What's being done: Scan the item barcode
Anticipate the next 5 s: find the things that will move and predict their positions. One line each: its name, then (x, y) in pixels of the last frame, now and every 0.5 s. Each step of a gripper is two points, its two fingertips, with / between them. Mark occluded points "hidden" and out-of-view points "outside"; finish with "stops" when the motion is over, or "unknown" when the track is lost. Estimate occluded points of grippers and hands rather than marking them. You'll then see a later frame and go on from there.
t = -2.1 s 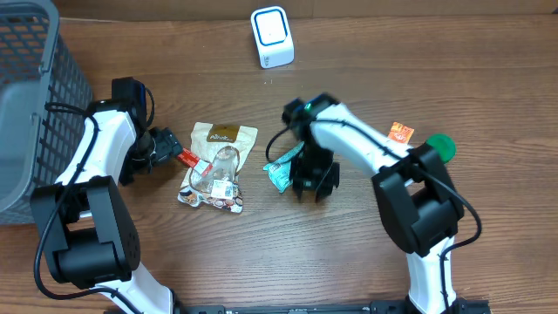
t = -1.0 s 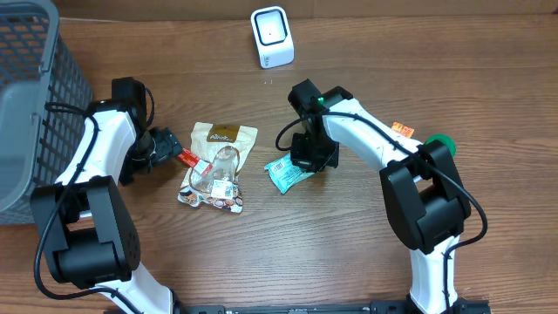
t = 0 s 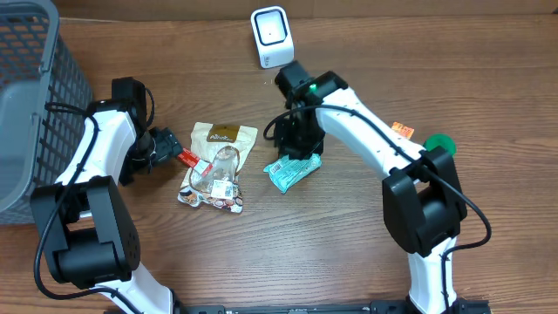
teal packet: (292, 168) (292, 168) (292, 168) (292, 168) (292, 168) (292, 168) (292, 168) (294, 169) (296, 159) (295, 130) (290, 88)
robot's right gripper: (281, 159)/(289, 160) (290, 182)/(296, 183) (285, 178)/(293, 179) (278, 157)/(287, 159) (279, 156)/(299, 158) (312, 151)/(337, 152) (306, 156)/(324, 157) (309, 163)/(311, 163) (312, 144)/(313, 144) (313, 128)/(313, 128) (306, 76)/(306, 76)

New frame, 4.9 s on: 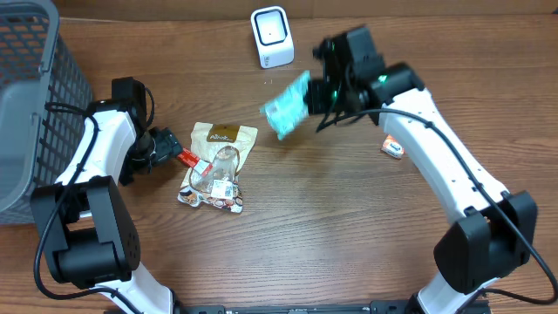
teal packet: (289, 105) (296, 19) (287, 8) (280, 2) (278, 5) (270, 14) (266, 29) (265, 38) (262, 35) (272, 28) hidden
robot's right gripper: (307, 95)/(307, 95) (322, 11)/(323, 11) (304, 6)/(304, 6) outside (288, 11)/(288, 11) (277, 19)/(277, 19) (266, 36)/(266, 36) (263, 46)/(263, 46) (261, 42)/(261, 42) (272, 35)/(272, 35) (288, 37)/(288, 37)

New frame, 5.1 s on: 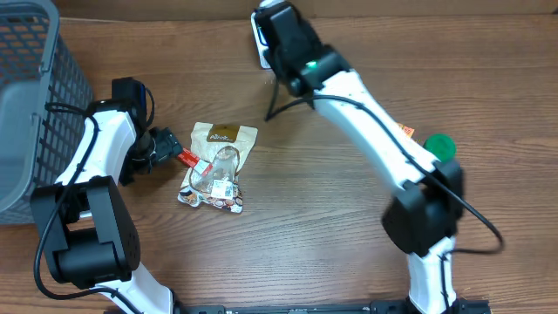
teal packet: hidden hidden hidden (344, 163) (341, 164) (347, 164) (358, 163) (379, 160) (385, 157) stops
robot's right gripper: (297, 47)/(297, 47) (337, 117)/(337, 117) (349, 136)/(351, 136) (343, 139)/(370, 130) (321, 133)/(337, 134) (305, 161)/(321, 162) (326, 166)/(343, 167) (352, 160)/(369, 162) (316, 149)/(333, 154) (280, 144)/(300, 147) (243, 128)/(270, 125)

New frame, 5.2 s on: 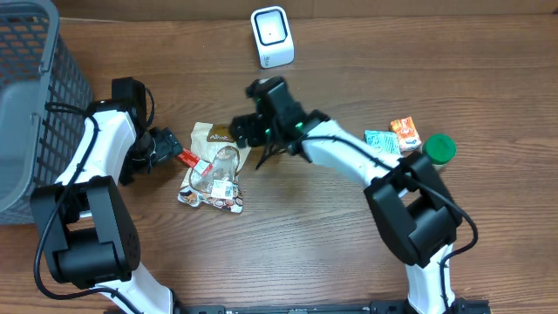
beige snack pouch with clear window: (217, 167) (217, 167) (220, 165) (239, 166) (261, 167) (283, 168) stops
red stick sachet: (183, 155) (183, 155) (185, 153) (191, 151) (197, 149) (203, 147) stops
robot's left gripper: (137, 178)/(174, 157) (137, 178)/(174, 157) (137, 178)/(174, 157) (137, 178)/(174, 157) (137, 178)/(174, 157) (137, 178)/(174, 157) (137, 164)/(172, 143) (169, 150)/(197, 127) (229, 151)/(245, 144) (241, 179)/(273, 175) (240, 176)/(271, 172)
robot's right gripper: (229, 134)/(258, 125) (222, 145)/(252, 128) (231, 156)/(260, 140) (271, 162)/(306, 151) (296, 180)/(334, 179) (289, 166)/(329, 166) (296, 160)/(336, 159) (299, 160)/(339, 160) (300, 161)/(339, 158) (297, 156)/(336, 154) (295, 154)/(334, 152)

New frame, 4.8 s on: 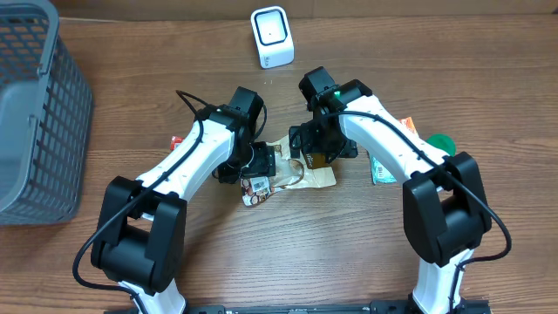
beige snack pouch with clear window: (283, 168) (283, 168) (283, 168) (282, 169) (275, 170) (270, 172) (270, 172) (271, 171) stops
robot's left gripper: (240, 177)/(271, 174) (240, 177)/(270, 172) (238, 175)/(269, 170) (241, 177)/(266, 172) (243, 177)/(263, 173) (237, 178)/(267, 172) (226, 161)/(264, 155) (166, 135)/(205, 123) (160, 135)/(199, 123) stops
robot's right gripper: (296, 155)/(335, 154) (295, 154)/(334, 152) (295, 153)/(334, 152) (291, 166)/(328, 165) (281, 171)/(305, 172) (285, 175)/(293, 176) (286, 175)/(292, 176) (287, 173)/(293, 174) stops

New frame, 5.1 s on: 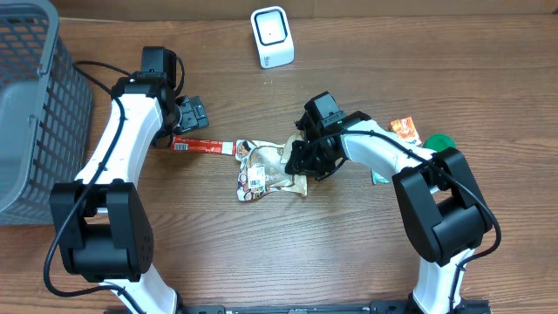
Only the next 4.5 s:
beige snack pouch with clear window: (273, 167) (274, 168) (272, 147) (267, 112) (262, 57) (263, 3) (276, 0) hidden hidden (264, 17)
robot's right gripper: (289, 171)/(296, 172) (291, 171)/(294, 172) (290, 152)/(295, 152) (288, 122)/(292, 120) (290, 49)/(295, 47) outside outside outside (288, 7)/(293, 4) (272, 28)/(276, 24)

